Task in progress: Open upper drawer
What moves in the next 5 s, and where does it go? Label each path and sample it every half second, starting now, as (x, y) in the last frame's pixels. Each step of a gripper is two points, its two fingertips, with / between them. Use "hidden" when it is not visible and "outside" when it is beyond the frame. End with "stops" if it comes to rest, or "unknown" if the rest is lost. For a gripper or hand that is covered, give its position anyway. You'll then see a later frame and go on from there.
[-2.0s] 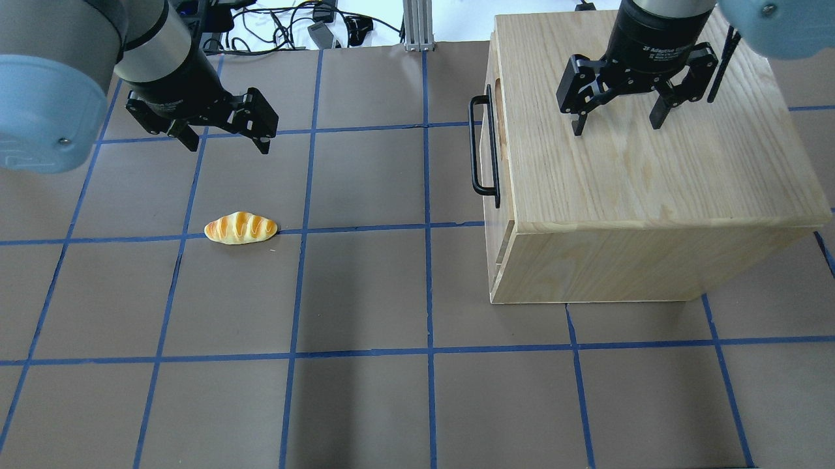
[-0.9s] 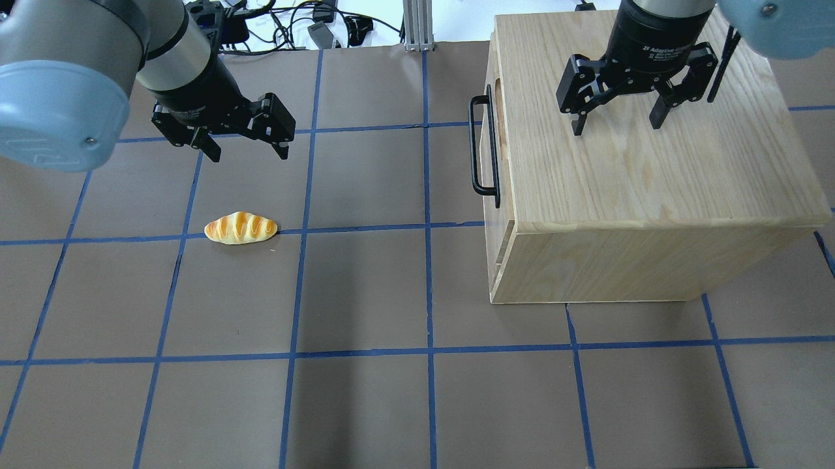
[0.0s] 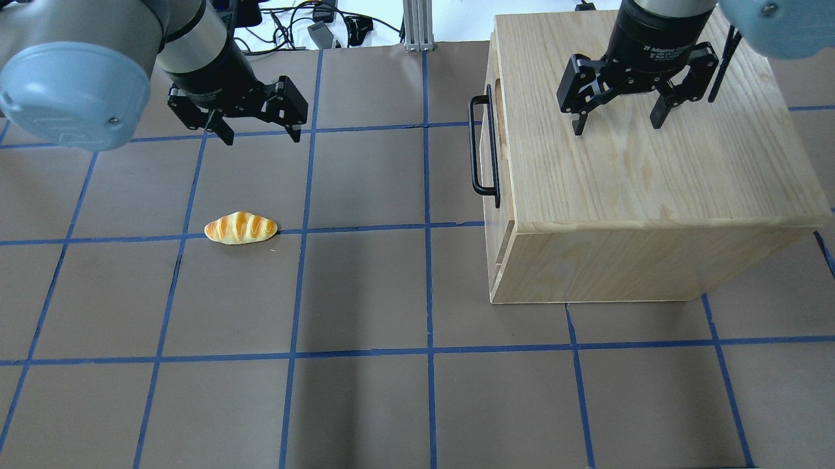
wooden drawer with black handle: (605, 146) (605, 146) (605, 146) (605, 146) (605, 146) (605, 146) (605, 146) (605, 146) (602, 146) (597, 146) (587, 146)
robot's left gripper: (232, 140)/(293, 137) (325, 133)/(381, 118) (402, 138)/(455, 112) (426, 153)/(479, 127) (431, 160)/(483, 136) (430, 162)/(482, 139) (429, 163)/(481, 144) (427, 165)/(480, 146) (421, 164)/(474, 149) (415, 165)/(469, 153) (405, 163)/(459, 154)

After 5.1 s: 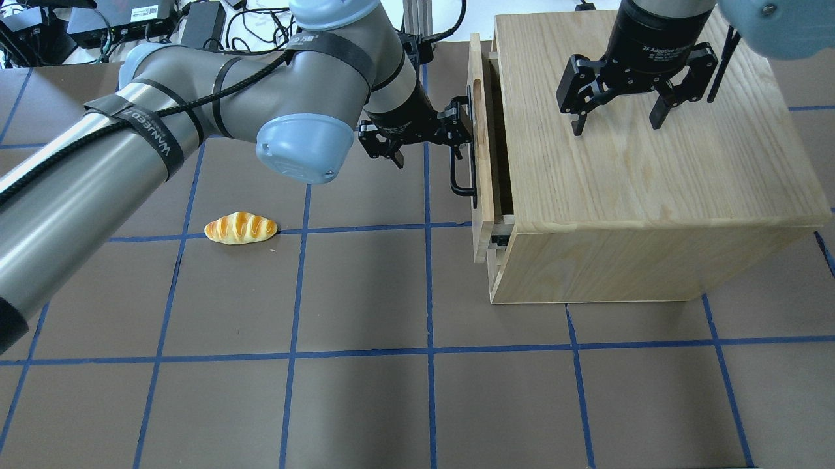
wooden drawer with black handle: (584, 146) (573, 147) (559, 147) (545, 147) (535, 148) (523, 149) (515, 149) stops
robot's left gripper: (404, 162)/(458, 154) (392, 159)/(445, 150) (379, 161)/(432, 154) (365, 159)/(418, 153) (353, 158)/(406, 152) (342, 156)/(394, 151) (333, 155)/(386, 150) (327, 153)/(380, 148) (309, 150)/(364, 147) (227, 146)/(289, 151) (176, 145)/(245, 153)

